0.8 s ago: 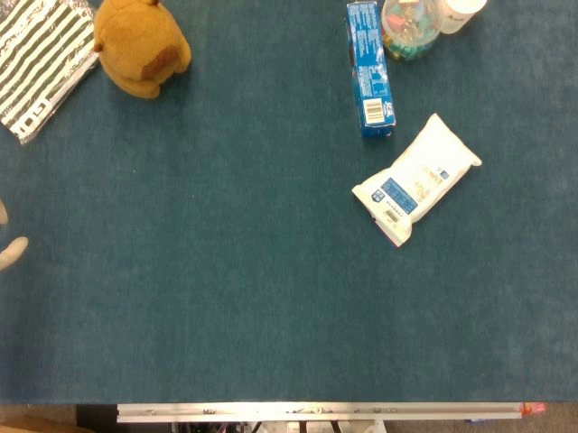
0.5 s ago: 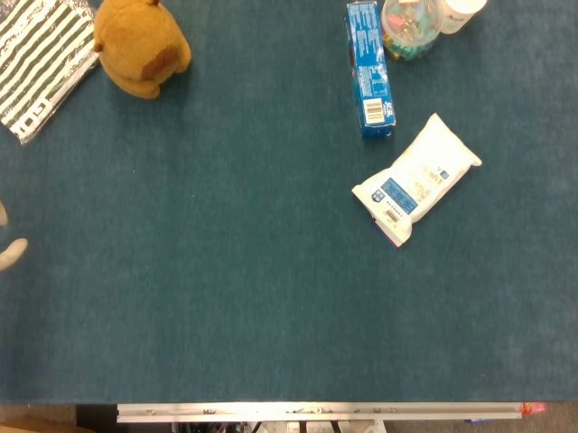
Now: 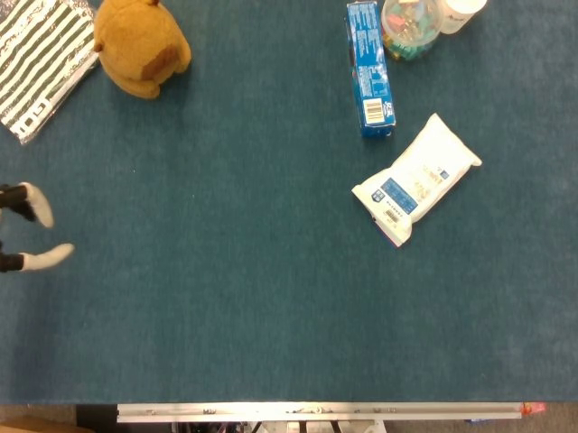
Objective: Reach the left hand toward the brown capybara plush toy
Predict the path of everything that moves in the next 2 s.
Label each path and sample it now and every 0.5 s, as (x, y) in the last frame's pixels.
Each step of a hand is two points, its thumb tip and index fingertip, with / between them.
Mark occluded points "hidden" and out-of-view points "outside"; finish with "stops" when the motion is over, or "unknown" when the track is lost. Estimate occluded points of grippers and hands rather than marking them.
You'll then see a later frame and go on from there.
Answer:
left robot hand: (71, 247)/(50, 225) (109, 217)/(103, 244) (164, 213)/(159, 269) (217, 238)/(198, 292) (223, 243)/(201, 296)

